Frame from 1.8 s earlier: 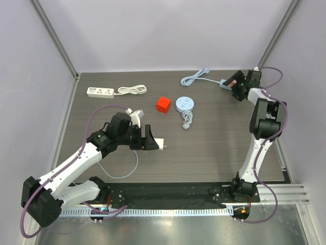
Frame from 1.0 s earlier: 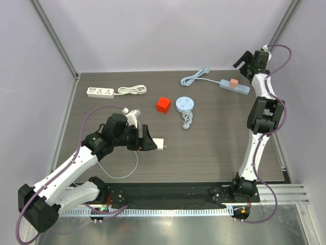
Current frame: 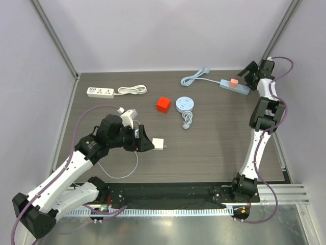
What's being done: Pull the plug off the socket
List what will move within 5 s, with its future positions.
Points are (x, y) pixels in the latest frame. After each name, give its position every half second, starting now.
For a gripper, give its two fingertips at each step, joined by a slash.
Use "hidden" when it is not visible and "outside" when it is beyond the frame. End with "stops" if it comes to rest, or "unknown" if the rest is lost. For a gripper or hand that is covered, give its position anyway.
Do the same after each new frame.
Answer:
light blue power strip: (235, 87) (235, 87) (235, 87) (235, 87) (234, 88) (219, 101) (210, 105) (210, 105) (208, 108) (204, 128) (203, 131)
pink plug: (234, 83) (234, 83) (234, 83) (234, 83) (233, 84) (214, 98) (203, 103) (203, 103) (202, 104) (200, 122) hidden
robot's left gripper: (142, 145)/(154, 146) (141, 146)/(153, 146) (143, 146)/(154, 147) (144, 146)/(156, 147) (144, 145)/(156, 146) (144, 144)/(156, 145) (146, 144)/(157, 145) (147, 144)/(158, 144) (154, 142)/(164, 141) (186, 132)/(197, 131) (193, 128)/(204, 129)
robot's right gripper: (237, 75)/(245, 85) (232, 76)/(240, 84) (229, 78)/(238, 87) (239, 76)/(246, 84) (240, 85)/(247, 91) (223, 102)/(231, 109) (215, 101)/(227, 108) (204, 108)/(216, 112) (204, 114)/(208, 116) (200, 133)/(203, 136) (200, 136)/(202, 138)

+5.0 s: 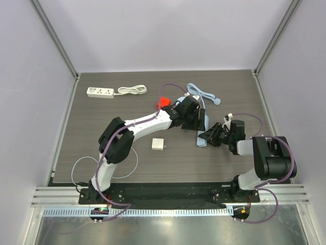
light blue power strip: (203, 131) (203, 131) (202, 131) (202, 131) (201, 131) (205, 132) (205, 119) (202, 111) stops
pink plug: hidden (201, 126) (200, 126) (199, 126) (199, 126) (204, 121) (188, 149) (184, 152) (180, 152) (177, 152) (176, 152)
robot's left gripper: (193, 128)/(204, 129) (195, 126)/(205, 126) (198, 127)/(203, 127) (198, 129)/(203, 128) (197, 127)/(202, 127) (202, 122)/(207, 123) (185, 151)/(190, 152) (182, 152)/(186, 153) (177, 152)/(182, 153) (169, 149)/(180, 153) (163, 135)/(177, 140)
robot's right gripper: (200, 136)/(202, 138) (199, 136)/(201, 139) (199, 136)/(201, 139) (199, 137)/(201, 140) (198, 136)/(200, 139) (201, 136)/(203, 139) (201, 123)/(203, 126) (198, 115)/(200, 118) (197, 113)/(203, 119) (203, 115)/(213, 122) (194, 121)/(208, 123)

